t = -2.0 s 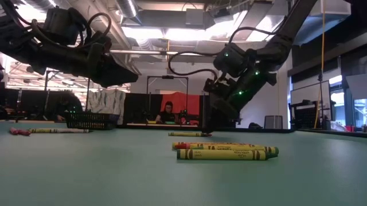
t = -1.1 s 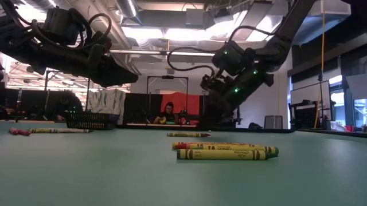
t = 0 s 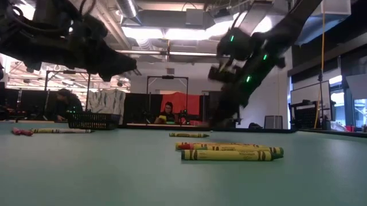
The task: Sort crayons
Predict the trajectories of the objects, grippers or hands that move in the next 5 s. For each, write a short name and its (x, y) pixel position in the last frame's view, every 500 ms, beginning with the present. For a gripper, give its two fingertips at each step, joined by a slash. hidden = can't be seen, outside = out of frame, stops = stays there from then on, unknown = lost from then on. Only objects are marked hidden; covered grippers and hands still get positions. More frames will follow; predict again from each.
red crayon: (203, 126) (256, 88) hidden hidden hidden hidden hidden hidden hidden hidden hidden
yellow-green crayon: (189, 135) (189, 135) (189, 135) (189, 135) (189, 135) (189, 135) (189, 135) (189, 135) (190, 135) (179, 119) (166, 99)
robot's left gripper: (137, 66)/(136, 62) (134, 48)/(132, 42) (167, 42)/(166, 35) (191, 44)/(191, 36) (193, 36)/(194, 27) (194, 42)/(195, 34) (196, 75)/(198, 72) (185, 114)/(185, 114) (181, 137)/(180, 138) (180, 136)/(180, 137) (164, 99)/(164, 99)
robot's right gripper: (211, 126)/(211, 126) (251, 86)/(251, 86) outside outside outside outside (303, 64)/(297, 64) (269, 100)/(267, 95) (244, 91)/(245, 91) stops

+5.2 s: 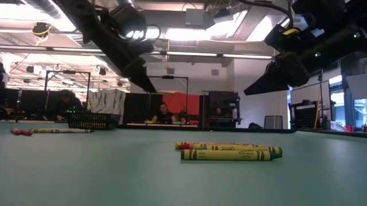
yellow-green crayon: (161, 92) (124, 97) (106, 104) hidden hidden hidden hidden hidden hidden hidden hidden
robot's left gripper: (154, 91)/(154, 91) (117, 97)/(118, 97) (101, 100)/(101, 101) (100, 100)/(102, 102) (134, 93)/(135, 92) (148, 84)/(147, 81) (173, 97)/(172, 94) (202, 131)/(203, 130) (200, 144)/(200, 144) (196, 148)/(196, 149) (192, 151)/(193, 151)
robot's right gripper: (245, 94)/(245, 93) (245, 105)/(246, 102) (244, 104)/(245, 102) (243, 102)/(244, 100) (242, 98)/(240, 98) (246, 99)/(240, 104) (226, 98)/(222, 103) (232, 109)/(228, 113) stops

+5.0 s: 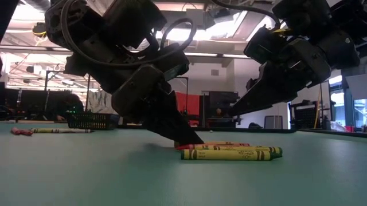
yellow crayon: (208, 145) (181, 109) (128, 73) (96, 100) hidden hidden hidden hidden hidden hidden hidden
red crayon: (213, 148) (213, 148) (213, 148) (213, 148) (213, 148) (213, 148) (213, 148) (213, 148) (213, 148) (213, 148) (204, 147)
dark green crayon: (232, 155) (232, 155) (232, 155) (232, 155) (232, 155) (232, 155) (232, 155) (232, 155) (232, 155) (232, 155) (224, 155)
robot's left gripper: (192, 151)/(193, 151) (173, 105)/(173, 106) (123, 72)/(124, 72) (95, 96)/(96, 97) (98, 99)/(101, 101) (136, 85)/(136, 82) (141, 83)/(139, 79) (141, 92)/(138, 88) (143, 92)/(141, 88) (144, 91)/(142, 86) (145, 89)/(143, 85)
robot's right gripper: (233, 111)/(229, 114) (234, 111)/(229, 115) (234, 111)/(230, 115) (233, 111)/(229, 114) (233, 111)/(229, 115) (233, 111)/(229, 114) (245, 96)/(235, 102) (237, 120)/(227, 122) (238, 147)/(228, 145) (238, 153)/(228, 150) (230, 155)/(226, 154)

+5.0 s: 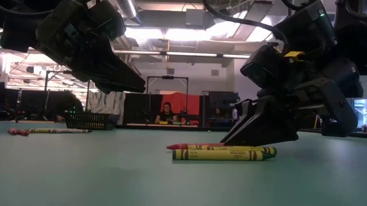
red crayon: (204, 147) (202, 137) (195, 102) (201, 77) (289, 45) (342, 26) hidden hidden hidden hidden hidden
robot's left gripper: (145, 89)/(143, 85) (145, 89)/(143, 85) (148, 71)/(145, 65) (149, 54)/(144, 48) (139, 72)/(131, 66) (144, 52)/(136, 42) (147, 48)/(139, 39) (151, 51)/(144, 42) (151, 51)/(144, 42) (154, 60)/(149, 52) (154, 64)/(148, 57)
robot's right gripper: (230, 155)/(226, 154) (226, 149)/(225, 148) (219, 108)/(218, 109) (204, 88)/(204, 89) (255, 66)/(254, 67) outside outside outside outside (289, 86)/(275, 86) (233, 117)/(224, 116)

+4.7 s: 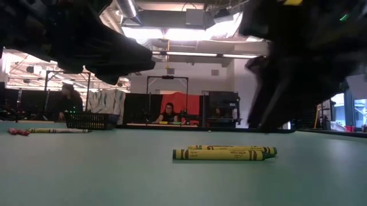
yellow crayon: (227, 149) (227, 149) (222, 144) (216, 137) (210, 131) (197, 111) (192, 102) (192, 102) (192, 103) (185, 93) (159, 76)
green crayon: (236, 151) (236, 151) (239, 152) (243, 152) (247, 153) stops
dark green crayon: (224, 155) (224, 155) (227, 157) (232, 160) (236, 162) (241, 165) stops
robot's left gripper: (154, 63)/(149, 55) (154, 65)/(148, 59) (156, 71)/(152, 66) (160, 74)/(156, 69) (167, 98)/(166, 96) (169, 102)/(168, 101) (170, 97)/(170, 97) (173, 91)/(173, 90) (173, 92)/(172, 91) (172, 92)/(171, 92) (147, 55)/(148, 55)
robot's right gripper: (264, 126)/(253, 122) (224, 133)/(217, 131) (229, 153)/(223, 148) (226, 157)/(226, 157) (207, 134)/(207, 134) (189, 109)/(189, 109) (181, 97)/(181, 97) (181, 97)/(181, 97) (181, 97)/(181, 97) (193, 90)/(191, 92) (247, 77)/(240, 77)

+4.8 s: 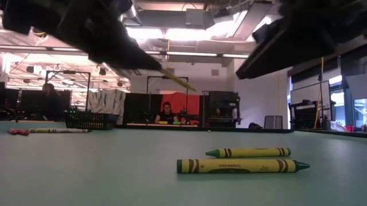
yellow crayon: (175, 78) (134, 72) (109, 84) hidden hidden hidden hidden hidden hidden hidden hidden
green crayon: (248, 153) (248, 153) (248, 153) (248, 153) (248, 153) (248, 153) (248, 153) (248, 153) (249, 153) (245, 146) (209, 123)
robot's left gripper: (158, 67)/(158, 67) (130, 59)/(130, 59) (106, 79)/(107, 80) (96, 98)/(97, 99) (116, 93)/(120, 93) (147, 87)/(147, 83) (182, 92)/(180, 86) (248, 128)/(255, 126) (230, 150)/(234, 153) (227, 150)/(227, 150) (172, 105)/(172, 105)
robot's right gripper: (244, 75)/(238, 77) (237, 105)/(233, 104) (228, 108)/(227, 107) (230, 118)/(228, 116) (225, 111)/(224, 111) (227, 101)/(223, 103) (242, 84)/(235, 88) (250, 65)/(241, 70) (251, 69)/(242, 74) (251, 72)/(242, 76) (245, 77)/(239, 79)

